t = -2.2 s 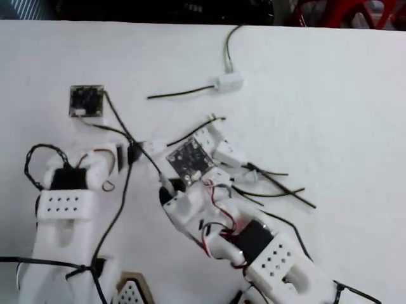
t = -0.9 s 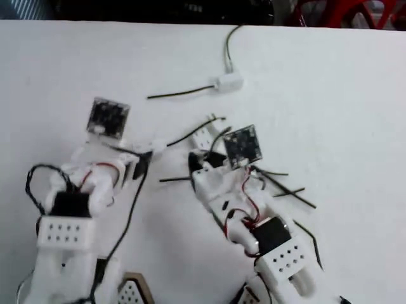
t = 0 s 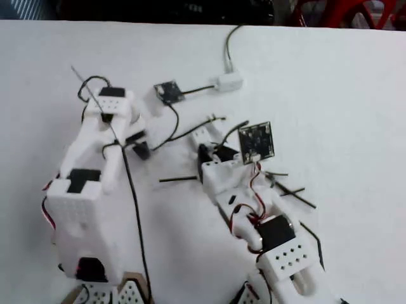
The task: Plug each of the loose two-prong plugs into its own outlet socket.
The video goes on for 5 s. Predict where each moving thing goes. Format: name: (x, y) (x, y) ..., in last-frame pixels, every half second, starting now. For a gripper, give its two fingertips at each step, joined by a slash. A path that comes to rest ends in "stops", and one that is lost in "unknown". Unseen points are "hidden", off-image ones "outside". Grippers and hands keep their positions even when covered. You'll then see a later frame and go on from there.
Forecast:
white outlet socket with black lead: (140, 154) (145, 163) (151, 172) (154, 178) stops
white two-prong plug with black lead: (214, 156) (214, 156) (214, 156) (214, 156) (214, 156) (214, 156) (208, 160) (177, 169) (148, 175) hidden hidden
left gripper: (147, 158)/(142, 146) (150, 173)/(146, 154) (154, 187)/(150, 163) (152, 187)/(148, 162) (141, 167)/(137, 148) (122, 153)/(118, 139) (108, 155)/(105, 144) (100, 170)/(98, 157) (95, 171)/(94, 156) stops
right gripper: (202, 144)/(214, 144) (202, 144)/(214, 144) (202, 144)/(214, 144) (202, 144)/(214, 144) (202, 144)/(214, 144) (202, 144)/(214, 144) (195, 149)/(207, 148) (167, 164)/(179, 160) (142, 177)/(153, 171) (145, 179)/(155, 173) (148, 182)/(158, 175)

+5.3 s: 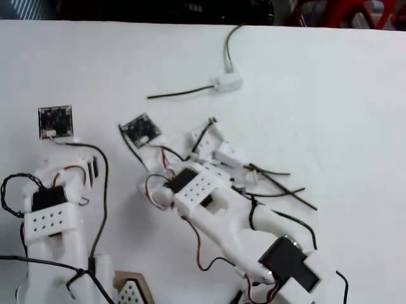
white outlet socket with black lead: (154, 181) hidden hidden (155, 171) hidden hidden hidden (240, 97) stops
white two-prong plug with black lead: hidden hidden hidden hidden hidden hidden hidden (227, 85) (229, 94) stops
right gripper: (150, 184)/(159, 177) (151, 186)/(160, 179) (150, 185)/(159, 178) (147, 173)/(157, 167) (194, 104)/(208, 98) (209, 91)/(223, 86) (216, 92)/(229, 88) (223, 92)/(235, 89) (222, 112)/(240, 108) (222, 147)/(236, 140) (226, 167)/(239, 158)

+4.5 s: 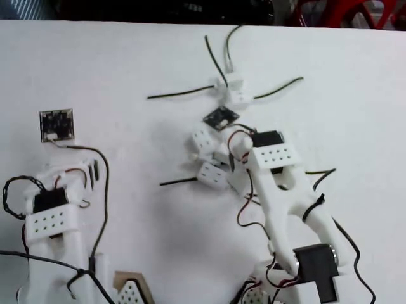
white outlet socket with black lead: (204, 142) (204, 142) (204, 142) (204, 142) (203, 136) (198, 136) (196, 133) (196, 136) (195, 142) stops
white outlet socket with black lead: (230, 156) (230, 156) hidden hidden hidden hidden hidden hidden (238, 141) stops
white outlet socket with black lead: (215, 176) (215, 176) (215, 177) (215, 177) (214, 174) (207, 177) (208, 197) (205, 204) stops
white two-prong plug with black lead: hidden hidden hidden hidden hidden hidden hidden (240, 179) (236, 199) hidden hidden
white two-prong plug with black lead: (203, 158) (203, 158) (203, 158) (203, 157) (204, 153) (202, 148) (205, 132) (208, 128) stops
right gripper: (222, 147)/(236, 140) (226, 167)/(239, 158) (227, 173)/(239, 164) (228, 174)/(240, 165) (232, 170)/(241, 163) (231, 165)/(239, 158) (241, 172)/(250, 165) (235, 186)/(249, 178) (229, 203)/(246, 193) (228, 210)/(244, 198) (228, 207)/(243, 195)

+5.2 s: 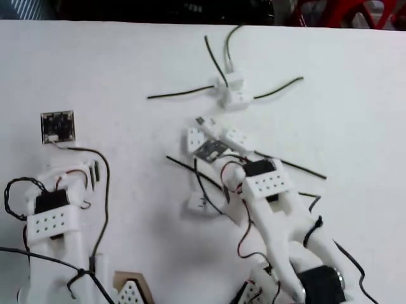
right gripper: (228, 203)/(243, 192) (229, 201)/(240, 193) (232, 200)/(242, 193) (234, 198)/(244, 191) (237, 197)/(246, 190) (237, 203)/(250, 194) (236, 207)/(250, 198) (237, 207)/(251, 198) (238, 209)/(252, 200) (239, 212)/(253, 203) (240, 214)/(253, 206)

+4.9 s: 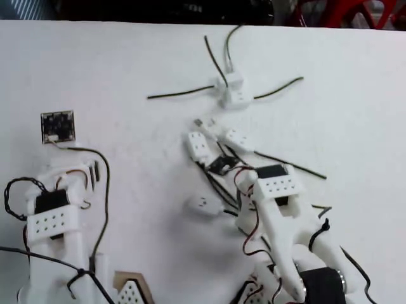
white two-prong plug with black lead: hidden hidden hidden hidden hidden hidden hidden hidden hidden (241, 152) (187, 159)
left gripper: (98, 179)/(96, 163) (98, 179)/(96, 163) (98, 179)/(96, 163) (98, 179)/(96, 163) (98, 179)/(96, 163) (98, 179)/(96, 163) (98, 179)/(96, 163) (99, 178)/(97, 162) (100, 178)/(98, 162) (101, 177)/(99, 161) (121, 158)/(118, 141)
right gripper: (240, 214)/(253, 206) (240, 213)/(253, 205) (240, 213)/(253, 205) (240, 211)/(252, 203) (240, 206)/(252, 199) (244, 206)/(255, 200) (247, 207)/(257, 202) (244, 193)/(254, 188) (239, 175)/(249, 170) (234, 157)/(245, 153) (181, 161)/(192, 155)

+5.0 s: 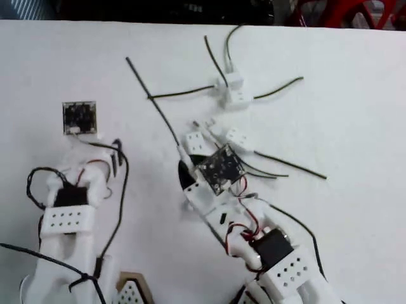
white outlet socket with black lead: (196, 147) (196, 147) (196, 147) (196, 147) (196, 147) (196, 147) (195, 147) (187, 148) (180, 150) (174, 151) hidden
white outlet socket with black lead: (205, 204) (205, 204) (205, 204) (205, 204) (205, 204) (205, 204) (201, 206) (184, 217) (167, 228) (153, 237) (153, 237)
white two-prong plug with black lead: (187, 159) (187, 163) (205, 152) (224, 141) (242, 131) (258, 127) (270, 123) stops
left gripper: (121, 158)/(118, 141) (180, 149)/(145, 144) (183, 153)/(143, 145) (186, 156)/(141, 145) (191, 157)/(145, 144) (204, 150)/(167, 141) (212, 145)/(184, 139) (204, 150)/(180, 141) (195, 155)/(175, 142) (188, 158)/(171, 144) (183, 158)/(169, 146)
right gripper: (181, 161)/(192, 155) (181, 164)/(192, 160) (200, 151)/(211, 149) (218, 138)/(230, 138) (236, 126)/(248, 128) (251, 121)/(264, 125) (264, 117)/(276, 122) stops

